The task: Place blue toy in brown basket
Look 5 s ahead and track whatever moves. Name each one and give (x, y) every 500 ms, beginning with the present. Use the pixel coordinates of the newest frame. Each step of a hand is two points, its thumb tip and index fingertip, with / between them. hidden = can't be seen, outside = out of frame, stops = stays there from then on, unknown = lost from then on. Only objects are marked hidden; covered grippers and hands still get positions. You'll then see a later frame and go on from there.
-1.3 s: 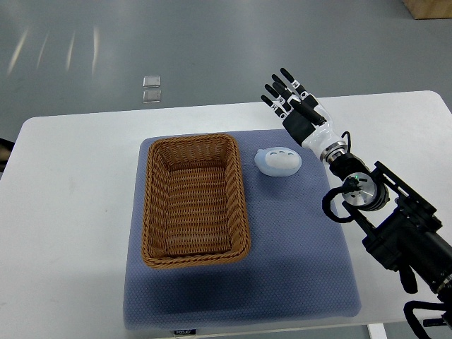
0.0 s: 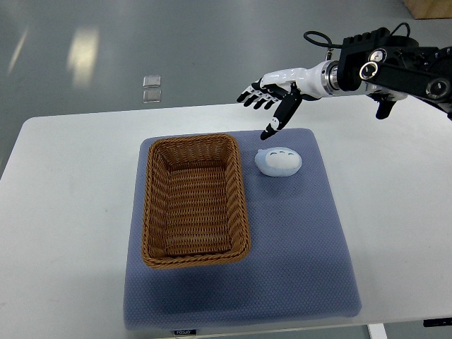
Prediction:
light blue plush toy: (278, 162) (278, 162) (278, 162) (278, 163) (282, 132) (254, 144) (217, 167) (197, 184) (199, 192) (194, 198) (196, 197)
black and white robot hand: (263, 138)/(238, 100) (265, 155)/(242, 120) (279, 174)/(260, 140) (280, 184)/(265, 149) (280, 144)/(272, 115) (251, 154)/(242, 127) (215, 178)/(203, 151) (196, 195)/(180, 168) (192, 196)/(171, 166) (172, 114)/(162, 80) (247, 62)/(241, 33)

